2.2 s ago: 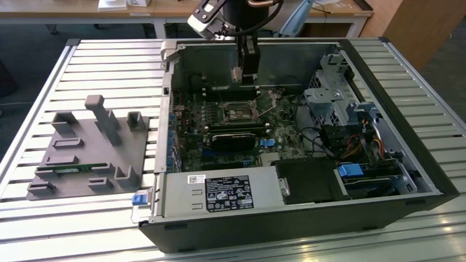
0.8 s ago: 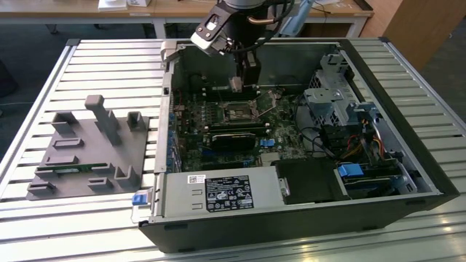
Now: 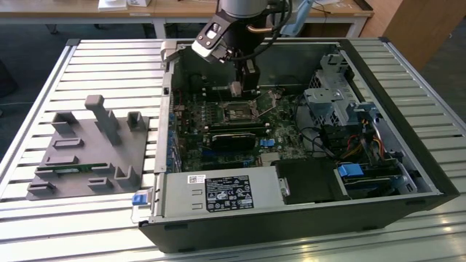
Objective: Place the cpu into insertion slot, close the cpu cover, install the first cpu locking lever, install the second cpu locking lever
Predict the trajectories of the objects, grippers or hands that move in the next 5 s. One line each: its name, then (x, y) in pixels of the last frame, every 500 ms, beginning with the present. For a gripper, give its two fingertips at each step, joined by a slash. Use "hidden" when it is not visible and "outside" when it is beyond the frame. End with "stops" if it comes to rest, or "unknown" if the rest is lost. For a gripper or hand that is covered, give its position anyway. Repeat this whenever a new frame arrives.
silver CPU chip: (242, 88) (242, 90) (241, 92) (241, 93) (241, 94) (241, 95) (240, 96) (240, 97) (240, 99) stops
gripper: (245, 103)/(240, 89) (244, 104)/(240, 91) (243, 106)/(240, 92) (243, 107)/(240, 94) (243, 108)/(240, 95) (243, 109)/(240, 95) (243, 111)/(239, 97) (242, 112)/(239, 99) (242, 114)/(239, 100) stops

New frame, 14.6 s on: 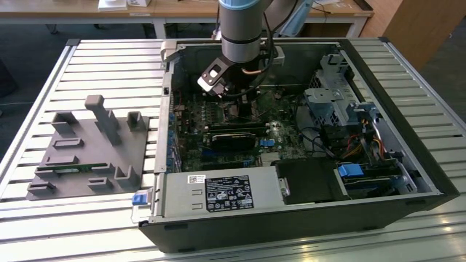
gripper: (241, 123)/(238, 109) (241, 122)/(238, 107) (241, 120)/(239, 106) (241, 119)/(239, 109) (240, 116)/(240, 112) (240, 113)/(240, 113) (240, 113)/(240, 113) (240, 111)/(240, 111) (240, 110)/(240, 110) (241, 108)/(241, 108) (241, 104)/(241, 104)

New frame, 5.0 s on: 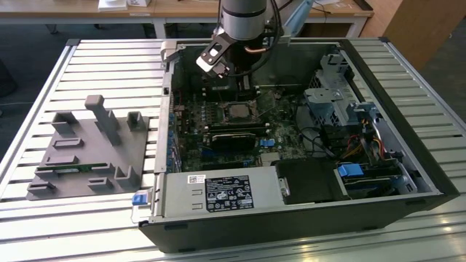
gripper: (241, 104)/(241, 104) (242, 102)/(241, 102) (242, 104)/(242, 103) (242, 105)/(242, 104) (245, 104)/(245, 104) (246, 103)/(246, 103) (251, 103)/(251, 102) (256, 102)/(256, 102) (259, 102)/(259, 102) stops

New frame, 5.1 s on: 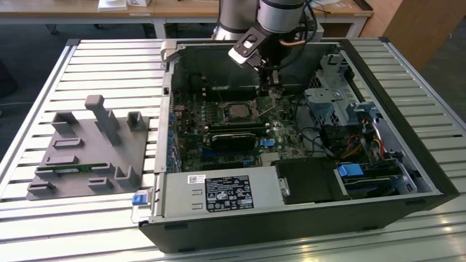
gripper: (262, 100)/(262, 100) (267, 100)/(267, 99) (269, 100)/(269, 99) (270, 99)/(270, 99) (271, 100)/(270, 99) (271, 100)/(271, 99) (271, 99)/(271, 99) (273, 99)/(273, 99) (276, 99)/(275, 99) stops

